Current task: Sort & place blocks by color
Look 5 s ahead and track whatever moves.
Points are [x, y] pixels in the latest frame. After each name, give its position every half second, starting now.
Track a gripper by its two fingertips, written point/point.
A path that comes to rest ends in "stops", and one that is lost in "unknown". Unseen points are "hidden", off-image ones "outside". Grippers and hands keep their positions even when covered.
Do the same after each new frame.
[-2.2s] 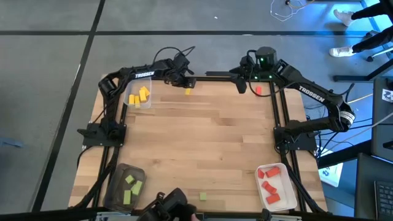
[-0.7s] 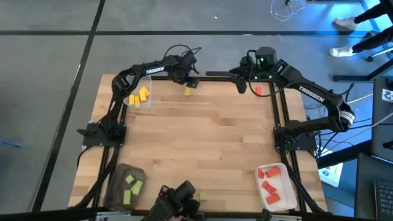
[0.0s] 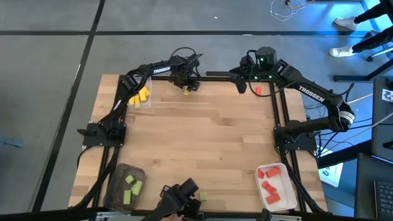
robot's left gripper: [184, 89]/[190, 91] [186, 89]/[191, 91] [188, 89]/[189, 89] [188, 85]/[188, 85] [191, 85]/[192, 85] [192, 86]/[193, 87] [187, 83]/[193, 87] [187, 86]/[192, 90] [187, 88]/[192, 91] [189, 89]/[194, 92] [191, 91]/[194, 92]

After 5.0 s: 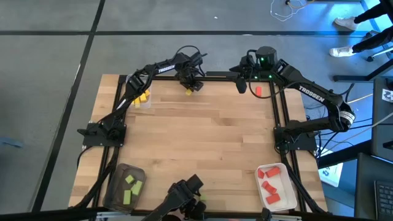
yellow block: [190, 90] [189, 89] [185, 87] [178, 80] [170, 72] [157, 79] [144, 86] [136, 90] stops
robot's left gripper: [191, 91]/[194, 92] [190, 91]/[192, 92] [186, 87]/[188, 88] [176, 82]/[179, 84] [170, 72]/[173, 73] [149, 77]/[152, 78] [134, 88]/[137, 90] [132, 91]/[136, 93] [133, 91]/[136, 93] [132, 90]/[136, 93] [135, 88]/[140, 91]

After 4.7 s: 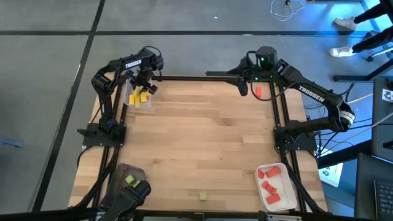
robot's left gripper: [132, 91]/[137, 94] [140, 82]/[145, 85] [163, 91]/[164, 96] [171, 110]/[170, 114] [173, 115]/[172, 120] [170, 132]/[166, 137] [183, 140]/[182, 146] [187, 160]/[186, 167] [195, 174]/[194, 181] [201, 185]/[200, 192] [200, 191]/[199, 198]
robot's right gripper: [225, 81]/[227, 73] [225, 81]/[227, 73] [223, 87]/[224, 80] [218, 111]/[216, 101] [222, 137]/[217, 127] [224, 159]/[220, 148] [230, 162]/[228, 152] [233, 163]/[229, 153] [240, 158]/[236, 146] [244, 149]/[240, 137] [250, 148]/[246, 136]

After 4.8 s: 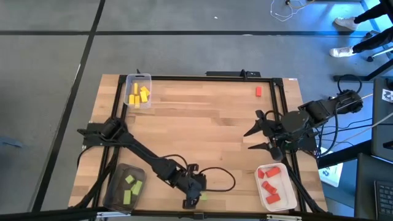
robot's left gripper: [201, 188]/[201, 195] [201, 193]/[200, 199] [203, 192]/[203, 198] [205, 193]/[205, 200] [205, 193]/[205, 200] [206, 193]/[206, 200] [205, 193]/[206, 200] [205, 195]/[206, 202] [207, 196]/[208, 202] [205, 190]/[207, 196] [202, 189]/[204, 199]

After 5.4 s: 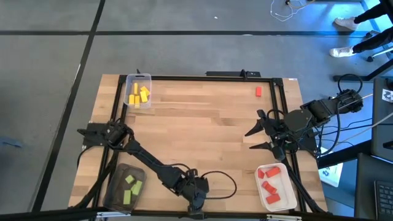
robot's left gripper: [201, 190]/[202, 200] [205, 192]/[205, 202] [204, 192]/[206, 201] [205, 193]/[206, 198] [200, 183]/[201, 189] [178, 170]/[180, 175] [142, 176]/[145, 181] [123, 182]/[128, 186] [123, 181]/[127, 185] [121, 180]/[125, 185] [124, 180]/[128, 185]

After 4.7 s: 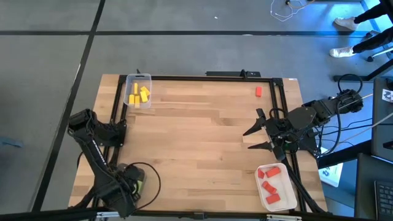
robot's left gripper: [121, 179]/[126, 185] [126, 179]/[129, 184] [129, 176]/[134, 182] [154, 153]/[160, 158] [167, 121]/[173, 126] [178, 96]/[181, 102] [180, 84]/[184, 89] [180, 76]/[184, 81] stops
robot's right gripper: [248, 148]/[243, 136] [248, 148]/[243, 136] [248, 148]/[243, 136] [237, 121]/[240, 113] [243, 85]/[251, 83] [249, 85]/[258, 85] [255, 87]/[264, 88] [254, 91]/[262, 91] [252, 86]/[260, 87] [255, 73]/[259, 73] [262, 78]/[262, 78]

